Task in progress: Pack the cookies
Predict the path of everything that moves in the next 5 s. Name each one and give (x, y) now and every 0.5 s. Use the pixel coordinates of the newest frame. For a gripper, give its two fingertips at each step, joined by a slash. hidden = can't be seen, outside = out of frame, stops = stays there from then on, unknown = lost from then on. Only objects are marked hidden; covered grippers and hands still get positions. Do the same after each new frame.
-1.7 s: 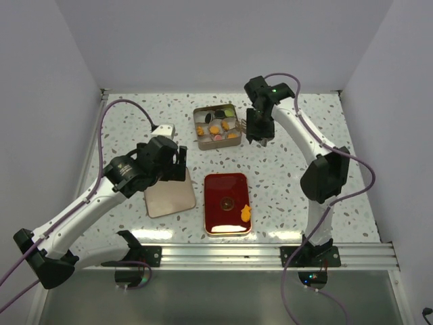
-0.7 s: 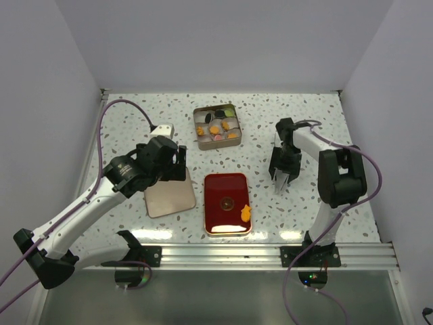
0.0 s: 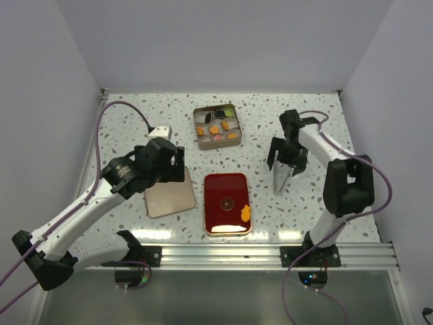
gold square tin lid: (169, 192) (169, 192) (169, 192) (169, 192) (169, 192) (169, 192) (169, 192) (169, 190) (165, 167) (155, 125) (149, 115)
robot's left gripper: (154, 170)/(181, 171) (143, 175)/(170, 175) (130, 181)/(159, 180) (136, 161)/(164, 164) (126, 164)/(150, 162) (125, 153)/(149, 149) (127, 177)/(148, 170) (140, 183)/(143, 182) (137, 155)/(137, 155) (123, 116)/(123, 115) (113, 103)/(113, 103)
robot's right gripper: (271, 170)/(292, 175) (242, 157)/(264, 161) (262, 159)/(280, 169) (254, 152)/(277, 157) (241, 153)/(264, 151) (231, 151)/(255, 150) (231, 155)/(254, 153) (233, 158)/(256, 155) (225, 143)/(249, 142) (195, 98)/(209, 116) (188, 80)/(194, 106)

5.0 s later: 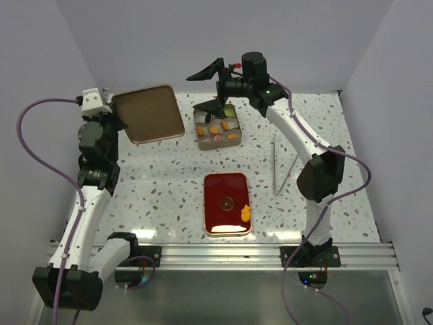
gold square tin lid: (148, 114) (149, 113) (150, 112) (152, 112) (154, 112) (153, 108) (152, 98) (158, 89) (193, 86) (228, 106) (227, 117)
robot's left gripper: (112, 103)/(113, 103) (114, 100)/(115, 100) (113, 99)/(113, 99) (113, 99)/(113, 99) (120, 98)/(120, 98) (119, 94)/(119, 94) (117, 95)/(118, 95) (126, 105)/(138, 106) (131, 110)/(152, 113) (143, 102)/(163, 99) (168, 115)/(183, 110)
robot's right gripper: (188, 81)/(194, 107) (182, 95)/(190, 121) (177, 97)/(185, 124) (192, 86)/(197, 112) (179, 98)/(188, 124) (176, 107)/(180, 119) (174, 100)/(174, 101) (179, 86)/(179, 88) (218, 81)/(218, 83) (247, 104)/(247, 105) (244, 104)/(245, 105)

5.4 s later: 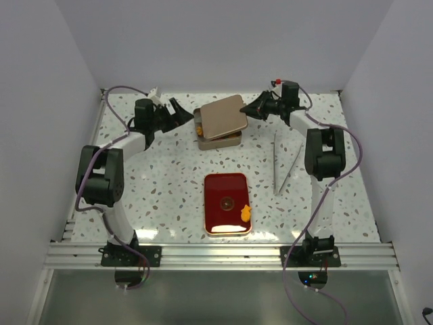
gold square tin lid: (224, 117) (222, 119) (222, 119) (222, 119) (223, 118) (221, 116) (221, 116) (222, 115) (224, 117) (226, 120) (230, 125)
gold square cookie tin: (217, 127) (217, 125) (216, 125) (217, 125) (217, 124) (218, 122) (219, 121) (220, 121) (223, 122) (225, 125) (228, 130)
robot's left gripper: (178, 123)/(192, 116) (186, 129)/(197, 123) (189, 135)/(200, 129) (190, 132)/(201, 126) (193, 130)/(203, 124) (196, 126)/(206, 121) (197, 125)/(207, 119) (198, 123)/(209, 119) (200, 123)/(212, 119) (203, 125)/(215, 121) (206, 130)/(218, 127)
robot's right gripper: (241, 112)/(242, 113) (239, 115)/(240, 116) (239, 117)/(240, 118) (239, 118)/(240, 120) (240, 117)/(241, 119) (236, 114)/(240, 121) (233, 111)/(238, 119) (227, 111)/(239, 123) (228, 114)/(242, 126) (229, 121)/(245, 131) (233, 127)/(250, 138)

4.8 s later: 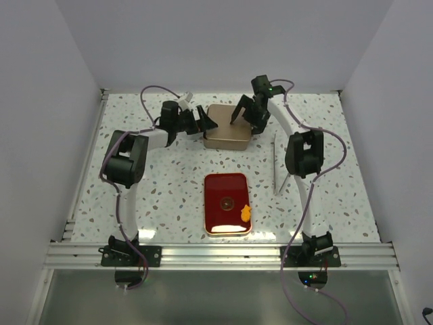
robot's right gripper: (231, 124)/(248, 135) (237, 133)/(255, 144) (243, 127)/(260, 139) (234, 126)/(251, 138) (227, 121)/(244, 133) (251, 124)/(267, 136) (262, 137)/(263, 137) (257, 139)/(257, 139) (245, 135)/(245, 135) (257, 130)/(257, 130) (261, 137)/(261, 137)

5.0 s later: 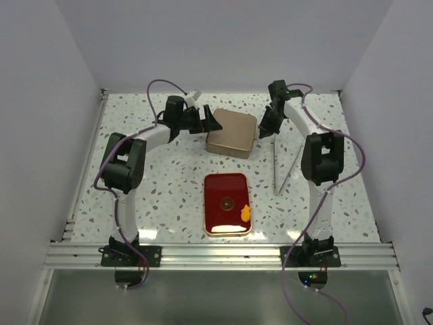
gold square tin lid: (231, 130) (229, 129) (227, 129) (225, 130) (223, 130) (221, 128) (218, 131) stops
gold square cookie tin: (231, 134) (229, 133) (226, 133) (225, 133) (223, 133) (220, 132) (218, 135) stops
robot's left gripper: (208, 130)/(222, 128) (206, 129)/(220, 127) (204, 134)/(218, 133) (204, 132)/(208, 132) (201, 137)/(213, 137) (199, 140)/(214, 140) (194, 146)/(209, 143) (185, 134)/(199, 129) (173, 127)/(188, 122) (208, 105)/(225, 109) (231, 119)/(250, 127)
robot's right gripper: (260, 138)/(260, 138) (252, 140)/(252, 140) (249, 141)/(249, 141) (247, 142)/(247, 142) (246, 141)/(246, 141) (243, 137)/(243, 137) (242, 141)/(242, 141) (241, 139)/(241, 139) (248, 135)/(249, 136) (251, 131)/(265, 136) (256, 140)/(278, 146)

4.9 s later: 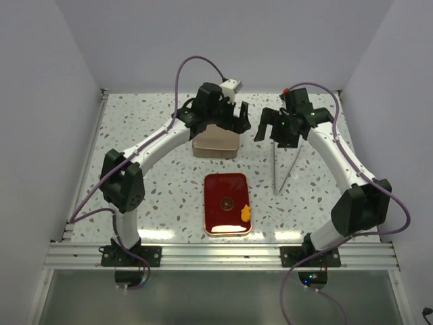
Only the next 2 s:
robot's left gripper: (230, 118)/(249, 126) (225, 113)/(247, 120) (224, 105)/(247, 113) (214, 101)/(236, 108) (212, 100)/(235, 106)

